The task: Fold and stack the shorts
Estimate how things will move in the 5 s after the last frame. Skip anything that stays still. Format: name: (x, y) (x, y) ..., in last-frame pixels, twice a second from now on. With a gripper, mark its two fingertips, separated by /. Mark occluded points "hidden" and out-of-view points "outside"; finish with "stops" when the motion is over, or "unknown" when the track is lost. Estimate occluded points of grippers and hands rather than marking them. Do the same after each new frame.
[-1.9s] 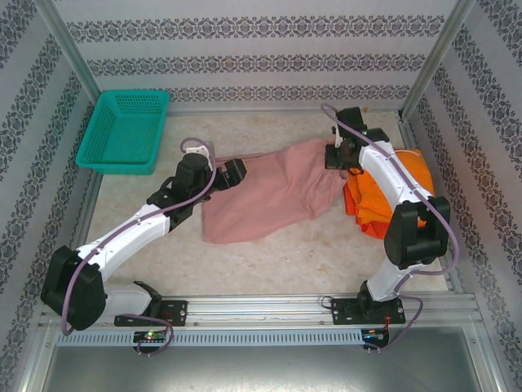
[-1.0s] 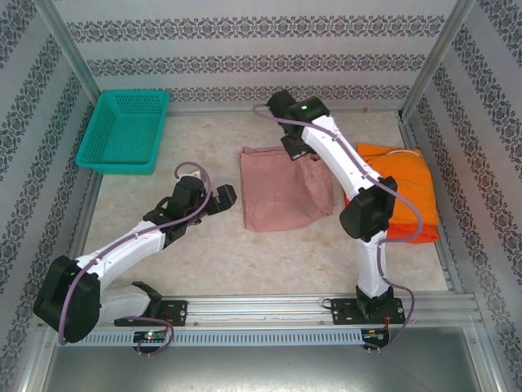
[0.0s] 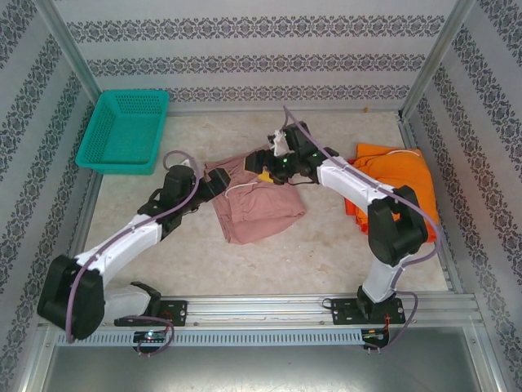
pink shorts: (255, 198) (260, 203) (262, 208) (262, 208) (263, 209) (254, 210) stops
robot's left gripper: (206, 188)/(225, 176) (219, 186)/(235, 175) (227, 186)/(238, 179) (230, 191)/(238, 187) (232, 185)/(232, 185) (220, 196)/(220, 196) (213, 184)/(228, 175) (233, 229)/(247, 220) (221, 232)/(237, 223) (237, 207)/(252, 199) (235, 217)/(237, 216)
robot's right gripper: (245, 168)/(259, 176) (252, 203)/(265, 213) (260, 188)/(274, 199) (261, 153)/(274, 166) (261, 154)/(274, 168) (261, 156)/(274, 171) (267, 150)/(281, 165) (264, 213)/(282, 226) (280, 199)/(299, 210) (277, 189)/(298, 193) (273, 194)/(292, 198)

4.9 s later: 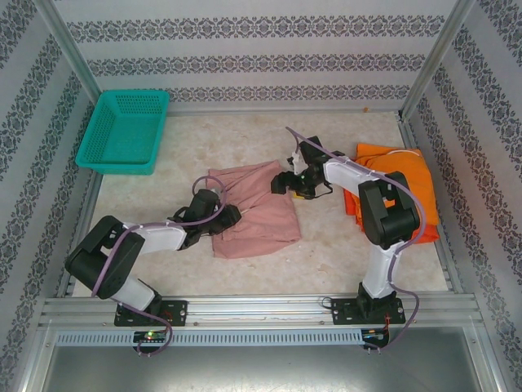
pink shorts: (254, 211) (255, 210) (256, 210) (281, 199) (328, 182) (358, 171) (385, 170) (392, 171) (393, 181) stops
robot's left gripper: (234, 217)/(239, 214) (236, 217)/(236, 217) (236, 216)/(237, 216) (219, 209)/(238, 199) (217, 211)/(237, 200) (217, 212)/(237, 201) (216, 213)/(237, 202) (216, 213)/(236, 202) (215, 211)/(235, 199) (214, 208)/(234, 196) (211, 207)/(231, 196)
robot's right gripper: (274, 192)/(292, 196) (274, 195)/(291, 200) (271, 199)/(277, 200) (303, 183)/(303, 183) (336, 154)/(337, 154) (362, 141)/(362, 141) (397, 142)/(398, 142) (411, 145)/(411, 145) (414, 158)/(442, 158) (377, 139)/(402, 154) (352, 184)/(371, 201)

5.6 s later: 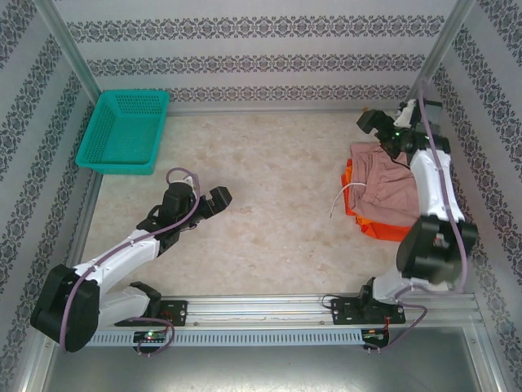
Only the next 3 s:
pink shorts: (394, 183) (391, 181) (391, 181) (391, 181) (388, 173) stops
folded orange shorts stack: (391, 194) (390, 194) (390, 194) (390, 194) (384, 184) (381, 181) (381, 180)
robot's left gripper: (208, 204)/(228, 194) (199, 205)/(221, 195) (156, 194)/(185, 186) (132, 205)/(162, 196) (136, 193)/(165, 186) (143, 184)/(172, 180) (147, 184)/(175, 181)
robot's right gripper: (361, 123)/(378, 140) (341, 143)/(355, 161) (361, 135)/(385, 145) (355, 189)/(381, 196) (345, 175)/(370, 178) (338, 175)/(363, 174) (337, 174)/(362, 173)

